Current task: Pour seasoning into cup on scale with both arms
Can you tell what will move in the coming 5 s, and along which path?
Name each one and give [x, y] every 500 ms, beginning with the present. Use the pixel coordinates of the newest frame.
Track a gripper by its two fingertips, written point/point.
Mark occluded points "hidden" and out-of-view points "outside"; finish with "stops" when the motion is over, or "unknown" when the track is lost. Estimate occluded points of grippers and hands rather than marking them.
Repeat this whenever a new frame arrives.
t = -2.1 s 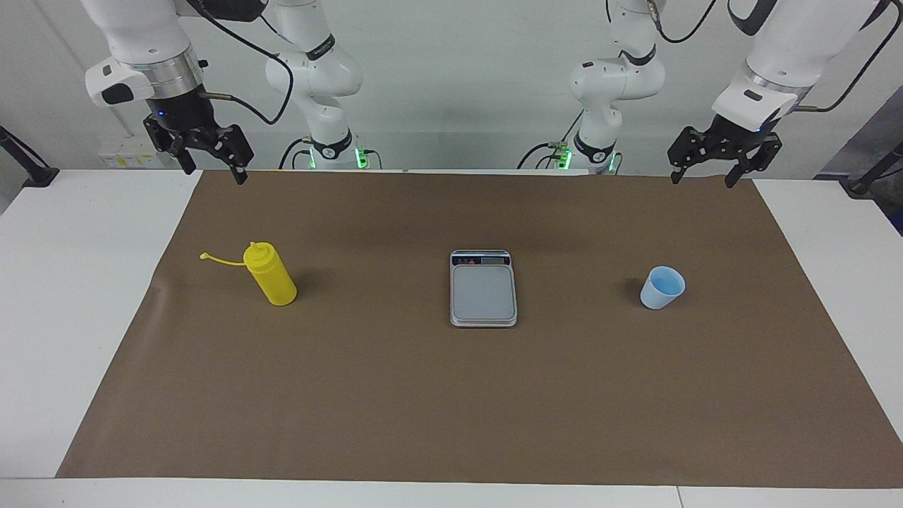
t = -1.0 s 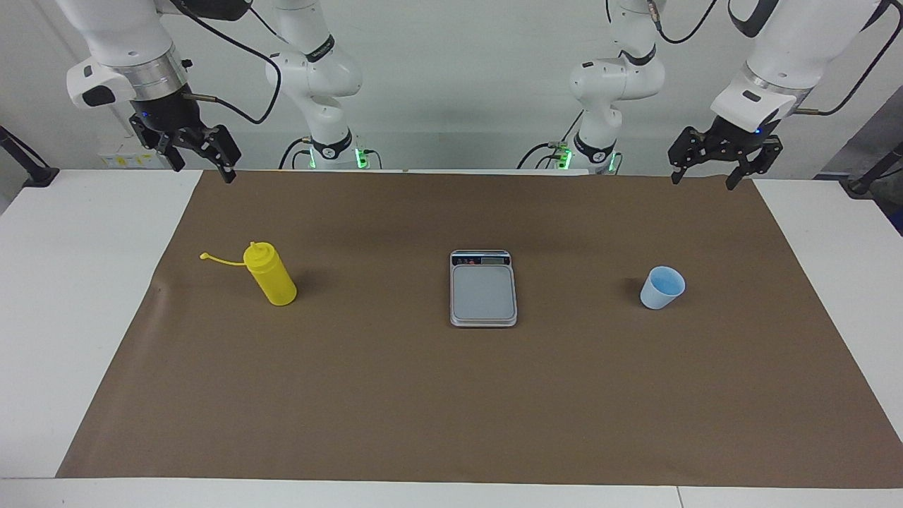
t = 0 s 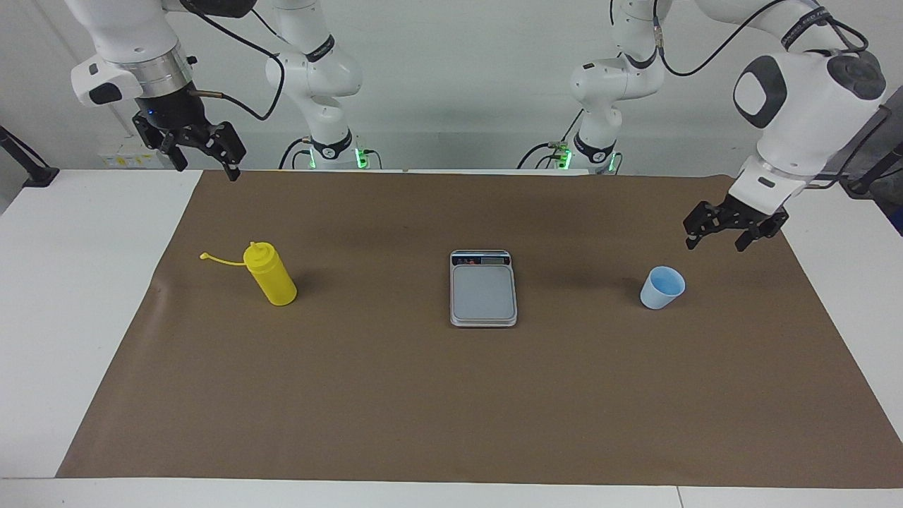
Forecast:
light blue cup: [662, 288] [662, 288] [662, 288] [662, 288] [662, 288] [665, 284] [629, 266] [543, 254] [497, 262] [480, 271] [482, 272]
robot's left gripper: [694, 246]/[740, 247] [687, 273]/[726, 269] [674, 279]/[709, 271] [669, 283]/[701, 274] [671, 286]/[685, 283] [686, 281]/[686, 281] [651, 264]/[653, 264] [558, 254]/[559, 254] [504, 261]/[505, 261] [494, 270]/[496, 270] [497, 272]/[498, 272]

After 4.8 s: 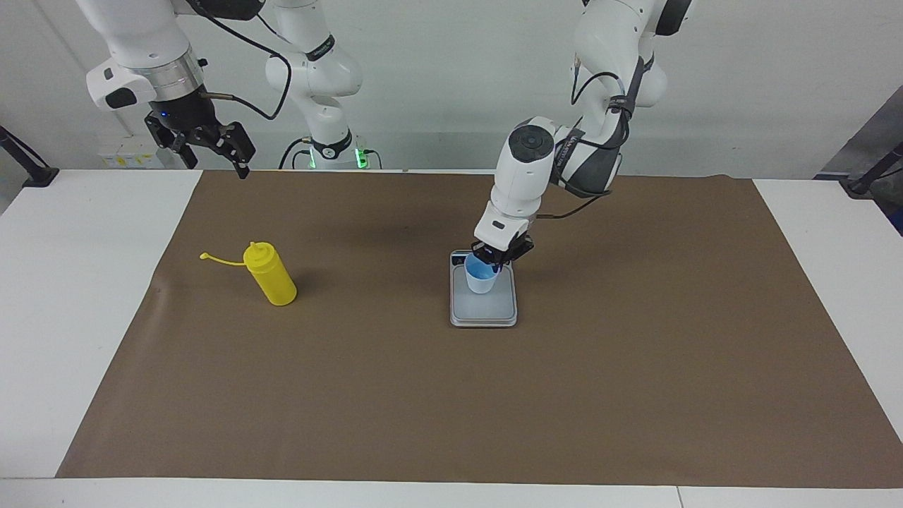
robot's left gripper: [496, 272]/[497, 271] [497, 272]/[498, 272] [492, 276]/[522, 271] [560, 269]/[604, 265] [643, 238]/[691, 238] [684, 200]/[736, 201] [677, 193]/[730, 194] stops
robot's right gripper: [194, 165]/[242, 174] [194, 165]/[242, 174] [194, 165]/[243, 174] [196, 166]/[246, 173] [197, 174]/[247, 174] [181, 198]/[229, 184] [181, 222]/[222, 200] [199, 234]/[236, 208] [212, 242]/[245, 216] [221, 255]/[252, 227] [238, 265]/[266, 237]

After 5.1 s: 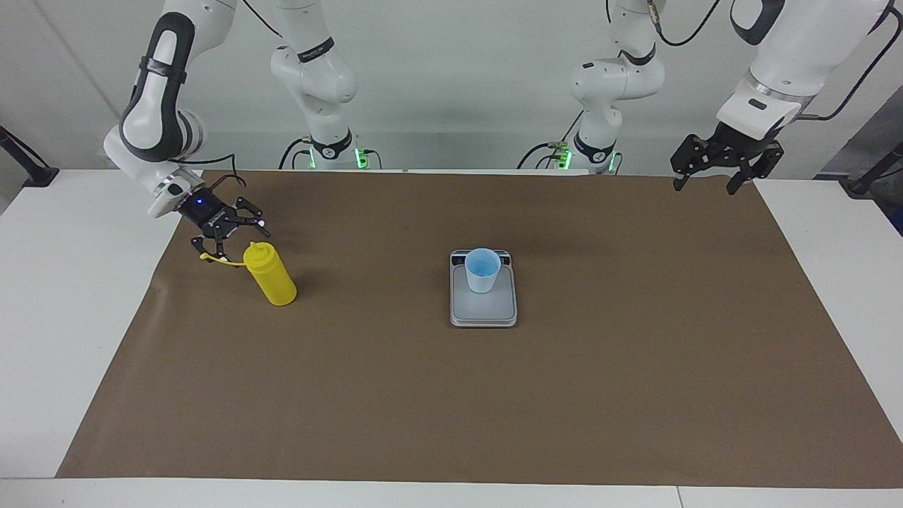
yellow squeeze bottle: [269, 274] [270, 274] [271, 275] [271, 275] [272, 276] [275, 278] [286, 279] [308, 277] [350, 274] [403, 268] [424, 269]
robot's right gripper: [240, 266]/[269, 238] [259, 281]/[285, 253] [260, 288]/[287, 260] [261, 297]/[290, 269] [266, 298]/[293, 270] [279, 296]/[294, 281] [291, 299]/[307, 283] [314, 298]/[331, 280] [351, 297]/[367, 280] [402, 289]/[411, 275] [422, 288]/[427, 276]

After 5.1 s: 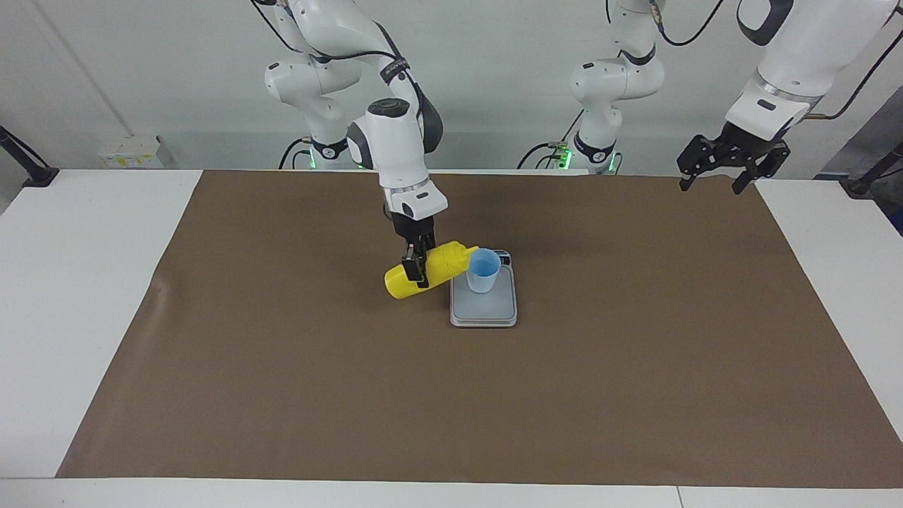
yellow squeeze bottle: [427, 270] [424, 274] [422, 269] [419, 265] [423, 263] [439, 255] [439, 255] [439, 255] [434, 253] [421, 247] [412, 229]
robot's right gripper: [423, 289]/[428, 277] [422, 292]/[421, 281] [414, 293]/[407, 284] [419, 282]/[409, 273] [423, 279]/[412, 270] [439, 268]/[427, 261] [439, 270]/[427, 265] [439, 270]/[427, 265] [436, 270]/[424, 266] [413, 263]/[409, 257] [402, 242]/[405, 236]

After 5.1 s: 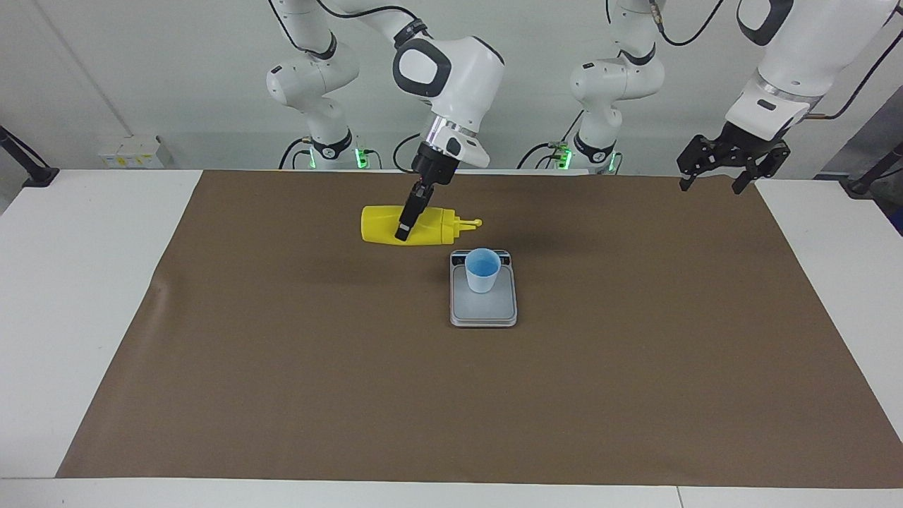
yellow squeeze bottle: [411, 226] [377, 217] [341, 218] [292, 224] [251, 241] [247, 267] [263, 283] [278, 289] stops
robot's right gripper: [399, 241]/[403, 235] [365, 232]/[378, 225] [336, 233]/[355, 224] [284, 245]/[304, 233] [243, 259]/[262, 246] [248, 294]/[266, 281] [262, 302]/[279, 290] [283, 309]/[299, 297] [280, 310]/[303, 293] [267, 309]/[302, 284] [255, 302]/[289, 279]

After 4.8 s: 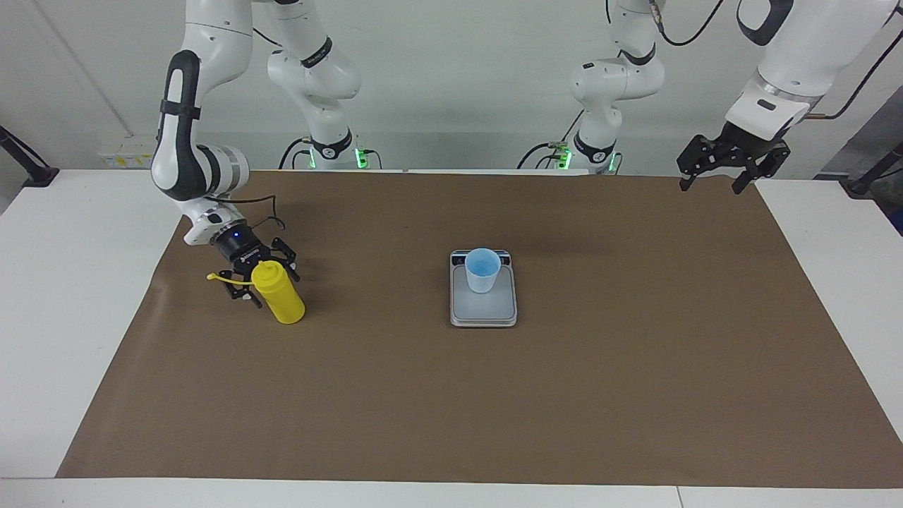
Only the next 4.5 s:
robot's right gripper: [263, 306]/[298, 282] [244, 298]/[277, 275] [223, 286]/[256, 261] [199, 276]/[235, 249] [199, 250]/[241, 222] [215, 226]/[264, 205] [225, 208]/[279, 197] [219, 190]/[275, 186] [210, 165]/[266, 167] [205, 165]/[259, 168]

